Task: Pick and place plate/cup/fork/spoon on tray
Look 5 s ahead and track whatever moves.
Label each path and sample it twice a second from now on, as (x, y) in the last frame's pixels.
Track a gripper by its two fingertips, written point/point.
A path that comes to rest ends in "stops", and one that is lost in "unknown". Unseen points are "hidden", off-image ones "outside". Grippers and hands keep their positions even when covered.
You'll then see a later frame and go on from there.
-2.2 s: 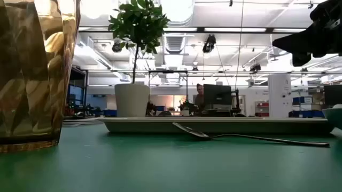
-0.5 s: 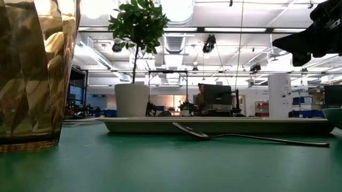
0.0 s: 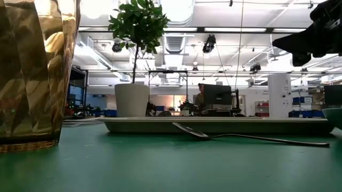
left gripper: (67, 47)/(67, 47) (67, 49)/(66, 49) (65, 49)/(61, 49) (57, 28)/(50, 28) outside outside outside outside outside outside outside
right gripper: (273, 43)/(273, 44) (275, 36)/(274, 38) (279, 20)/(277, 24) (280, 12)/(278, 17) outside outside outside (282, 0)/(281, 2) stops

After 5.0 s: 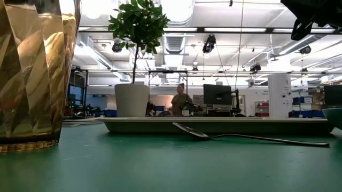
amber faceted cup: (31, 70) (31, 70) (31, 70) (34, 61) (67, 41) (158, 29) (158, 64) (154, 87) (153, 90) (152, 92) (151, 94)
left gripper: outside outside outside outside outside outside (139, 53)/(143, 51) (139, 73)/(143, 71) (138, 75)/(141, 73) (137, 78)/(142, 75) (136, 80)/(143, 76)

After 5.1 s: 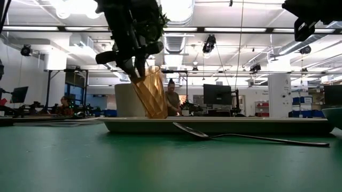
amber faceted cup: (151, 95) (155, 96) (158, 96) (154, 96) stops
left gripper: (136, 81)/(143, 77) (143, 77)/(149, 73) (146, 74)/(152, 70) (140, 76)/(146, 75) outside outside outside outside outside outside outside
right gripper: (285, 1)/(282, 6) (285, 1)/(282, 6) (285, 1)/(282, 6) (284, 2)/(281, 7) (278, 5)/(276, 10) (273, 8)/(271, 13) (270, 10)/(268, 15) outside outside outside outside

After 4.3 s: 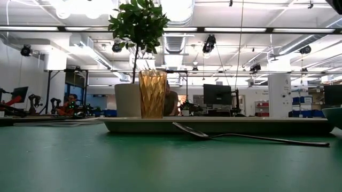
teal plate: (335, 118) (335, 118) (335, 118) (335, 116) (330, 93) (295, 87) (260, 81) (224, 76) (218, 95) (213, 111) (213, 115)
right gripper: outside outside outside outside outside outside outside (219, 37)/(222, 38) (215, 73)/(217, 74) (212, 103)/(213, 103) (213, 102)/(214, 102)

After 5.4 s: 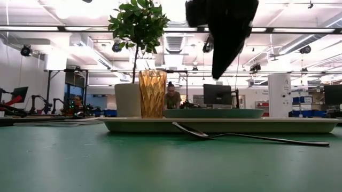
metal spoon: (244, 136) (244, 136) (244, 136) (244, 136) (244, 136) (244, 136) (245, 132) (245, 114) (263, 100) (281, 93) (280, 106)
right gripper: (215, 79)/(217, 79) (205, 51)/(208, 52) (229, 77)/(232, 78) (253, 122)/(253, 118) (255, 129)/(252, 124) (249, 140)/(243, 135) (238, 136)/(234, 132) (239, 116)/(236, 114) (258, 102)/(255, 100) (277, 96)/(273, 94) (277, 108)/(273, 106)

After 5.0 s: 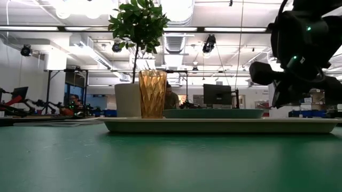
right gripper: (277, 108)/(273, 106) (277, 113)/(273, 111) (280, 118)/(274, 116) (278, 110)/(271, 108) (269, 85)/(264, 83) (260, 59)/(257, 58) outside outside outside outside outside

